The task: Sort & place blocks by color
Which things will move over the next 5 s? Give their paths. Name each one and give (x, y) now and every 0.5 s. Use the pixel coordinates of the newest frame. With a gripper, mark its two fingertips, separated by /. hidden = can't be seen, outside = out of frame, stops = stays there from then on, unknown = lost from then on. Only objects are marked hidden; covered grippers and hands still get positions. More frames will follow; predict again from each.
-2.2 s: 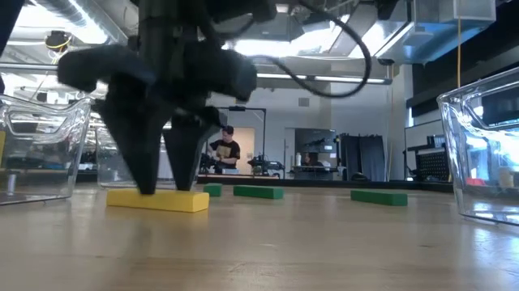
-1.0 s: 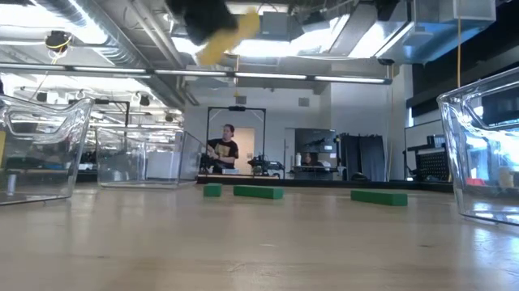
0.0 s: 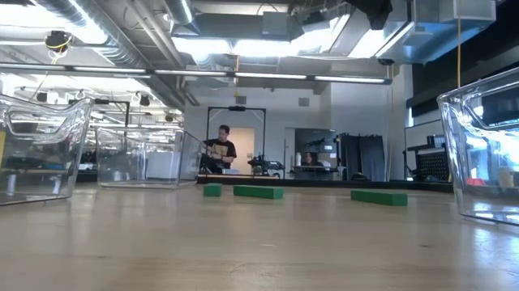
robot's right gripper: outside outside/(326, 1) outside/(327, 9) outside/(327, 10) outside/(327, 10) outside outside outside outside outside/(344, 40) (358, 144)/(390, 153)

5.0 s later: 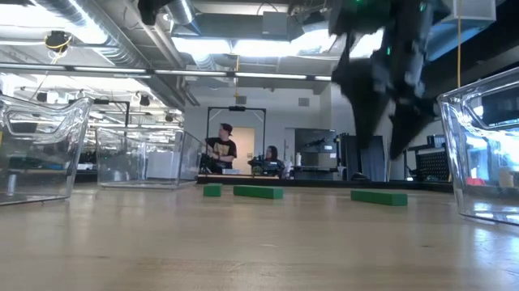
green block: (379, 197) (379, 197) (379, 197) (369, 145) hidden hidden hidden hidden (178, 6) (173, 6) (160, 61)
robot's left gripper: outside outside outside outside (210, 2)/outside outside outside outside outside outside (177, 40)/(180, 35)
robot's right gripper: (358, 144)/(390, 153) (357, 189)/(393, 191) (374, 198)/(401, 198) (376, 156)/(382, 156) outside outside outside outside outside/(336, 32) outside/(330, 17) outside/(330, 19)

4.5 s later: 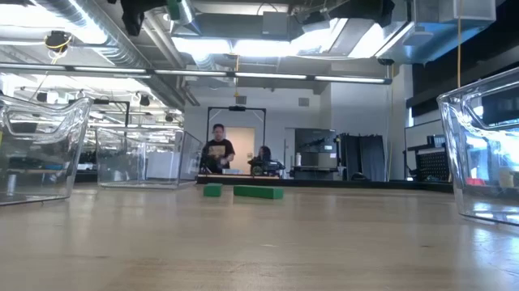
green block: (173, 6) (160, 61) (152, 111) (154, 155) (154, 166) (155, 177) stops
robot's left gripper: outside (177, 40)/(180, 35) (170, 124)/(170, 123) (168, 168)/(166, 168) (168, 168)/(166, 168) (174, 153)/(172, 153) (223, 39)/(225, 22) outside stops
robot's right gripper: outside/(330, 17) outside/(330, 19) outside/(334, 25) outside/(337, 30) outside/(338, 31) outside/(338, 31) outside/(337, 30) outside/(324, 6) outside/(323, 2) outside/(320, 10) (274, 109)/(294, 118)

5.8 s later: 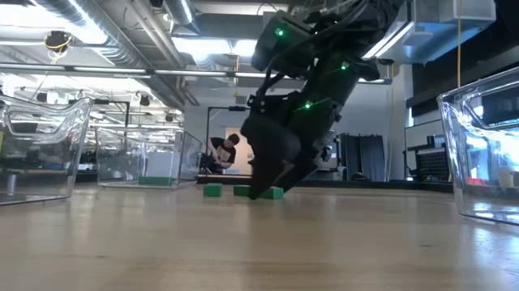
green block: (258, 192) (269, 144) (280, 96) (289, 58) hidden hidden hidden hidden hidden hidden hidden
robot's right gripper: (256, 192)/(281, 189) (268, 198)/(281, 196) (328, 189)/(332, 188) (283, 26)/(284, 40) outside outside outside outside outside outside/(345, 8) outside/(343, 4)

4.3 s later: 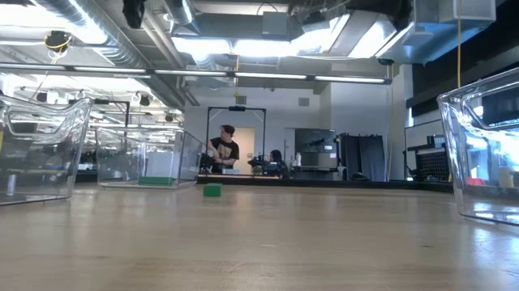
green block: (155, 180) (155, 180) (155, 180) (155, 180) (155, 180) (155, 180) (154, 180) (147, 180) stops
green block: hidden hidden (174, 23) (148, 81) (142, 106) (142, 147) (148, 169) (147, 180) stops
clear plastic bin: (149, 158) (149, 158) (149, 158) (149, 158) (149, 158) (149, 158) (148, 158) (142, 158) (138, 158) stops
robot's left gripper: outside outside outside (160, 75)/(161, 72) (151, 104)/(153, 102) (157, 143)/(157, 142) (160, 171)/(160, 170) (159, 177)/(156, 177) (163, 159)/(161, 157) (213, 66)/(217, 54) outside
robot's right gripper: outside/(344, 8) outside/(343, 4) outside/(343, 4) outside/(344, 6) outside/(344, 7) outside/(344, 11) outside/(340, 19) outside/(338, 22) outside/(338, 22) outside/(337, 21) outside

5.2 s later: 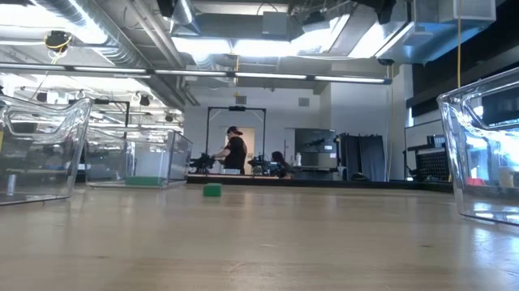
robot's left gripper: outside outside (217, 56)/(204, 49) (225, 150)/(198, 152) (224, 188)/(198, 192) (213, 183)/(187, 184) (220, 175)/(203, 177) (224, 163)/(239, 162) (205, 177)/(218, 179) (206, 177)/(219, 179) (208, 165)/(218, 166)

